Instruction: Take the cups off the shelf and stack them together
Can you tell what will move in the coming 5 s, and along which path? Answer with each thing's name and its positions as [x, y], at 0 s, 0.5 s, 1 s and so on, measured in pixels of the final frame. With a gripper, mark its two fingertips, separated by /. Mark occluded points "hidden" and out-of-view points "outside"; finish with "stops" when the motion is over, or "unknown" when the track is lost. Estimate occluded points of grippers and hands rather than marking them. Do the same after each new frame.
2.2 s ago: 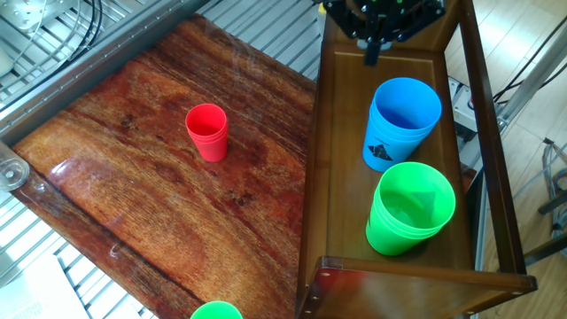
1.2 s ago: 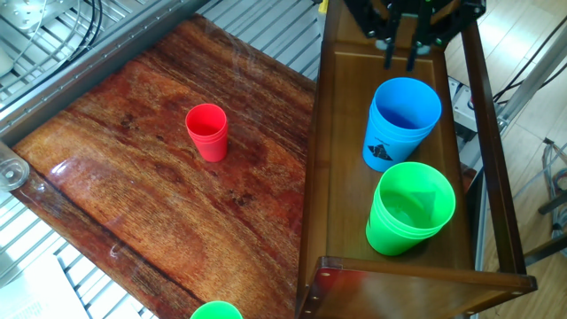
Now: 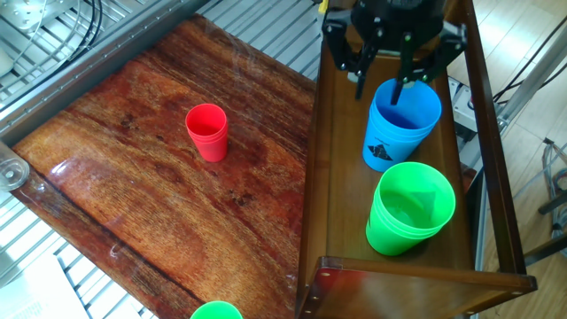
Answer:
blue plastic cup: [401, 123] [401, 123] [399, 124] [393, 117] [387, 106] [381, 94] [334, 94] [276, 95] [252, 102] [243, 90] [232, 76]
gripper: [398, 91]/[364, 85] [391, 107]/[357, 102] [383, 114]/[357, 110] [377, 118]/[361, 115] [371, 110]/[369, 110] [359, 80]/[358, 80] [315, 60]/[313, 60] [262, 70]/[261, 70] [235, 90]/[234, 90] [251, 75]/[250, 75] [229, 60]/[228, 60]

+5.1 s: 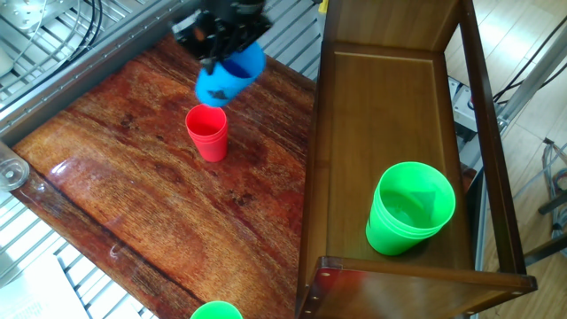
blue plastic cup: [229, 73] [213, 85] [200, 96] [206, 98] [212, 95] [223, 86] [229, 78] [221, 82] [212, 91] [210, 99] [205, 105]
gripper: [215, 63]/[214, 63] [191, 83]/[190, 83] [187, 90]/[186, 90] [193, 93]/[192, 93] [198, 89]/[197, 89] [211, 81]/[211, 82] [213, 72]/[213, 72] [203, 76]/[202, 76] [193, 88]/[193, 88] [191, 94]/[191, 95] [186, 103]/[185, 103]

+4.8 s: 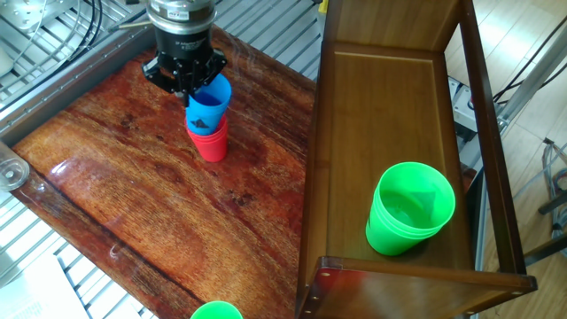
blue plastic cup: [208, 103] [200, 109] [211, 112] [210, 114] [206, 119] stops
gripper: [190, 99]/[189, 99] [184, 107]/[178, 109] [196, 110]/[188, 112] [199, 103]/[188, 106] [204, 93]/[189, 97] [234, 71]/[228, 72] [270, 70]/[267, 70] [266, 66]/[265, 66] [254, 79]/[253, 79] [262, 77]/[261, 76] [293, 89]/[283, 86]

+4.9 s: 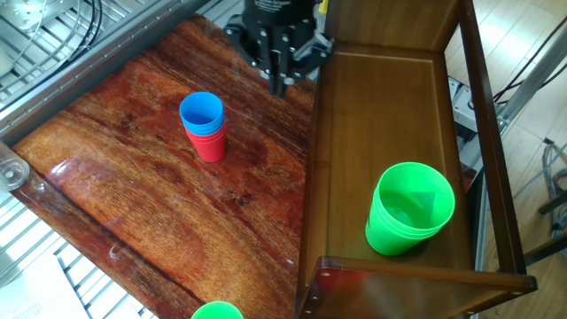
gripper: [288, 88]/[274, 84] [291, 90]/[290, 89] [290, 104]/[289, 104] [331, 102]/[330, 102] [353, 101]/[352, 101] [342, 103]/[341, 103] [336, 113]/[335, 113] [352, 111]/[339, 107] [354, 112]/[337, 107] [347, 109]/[345, 109] [334, 97]/[332, 97]

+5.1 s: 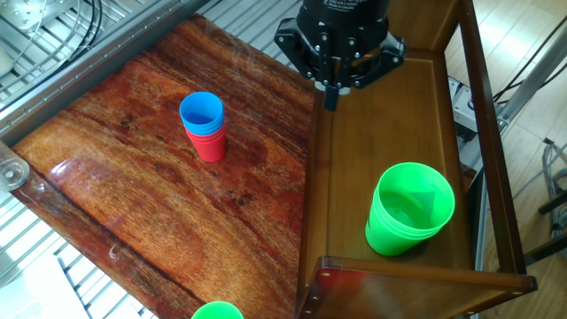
gripper: [335, 97]/[334, 97] [357, 102]/[356, 102] [387, 120]/[386, 120] [413, 132]/[399, 128] [425, 144]/[398, 135] [420, 149]/[392, 138] [418, 160]/[391, 149] [410, 169]/[384, 157] [403, 178]/[377, 165] [399, 182]/[373, 170] [394, 184]/[369, 173]

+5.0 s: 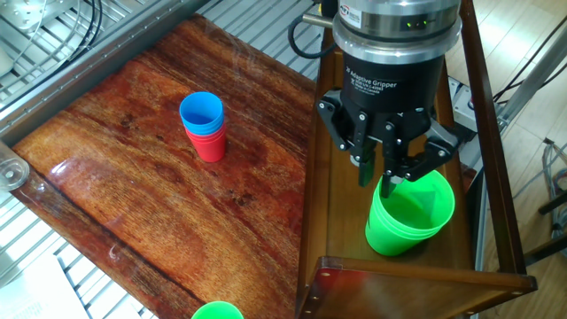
green plastic cup: [409, 208] [408, 209] [406, 210] [388, 178] [367, 138] [317, 105] [241, 95] [224, 97] [237, 88] [237, 83] [221, 81]
gripper: [394, 184]/[369, 173] [391, 193]/[368, 181] [385, 192]/[371, 185] [379, 176]/[378, 176] [355, 123]/[353, 123] [284, 79]/[283, 79] [209, 75]/[208, 74] [197, 82]/[196, 82] [216, 68]/[215, 68] [216, 71]/[215, 70] [183, 63]/[182, 63]

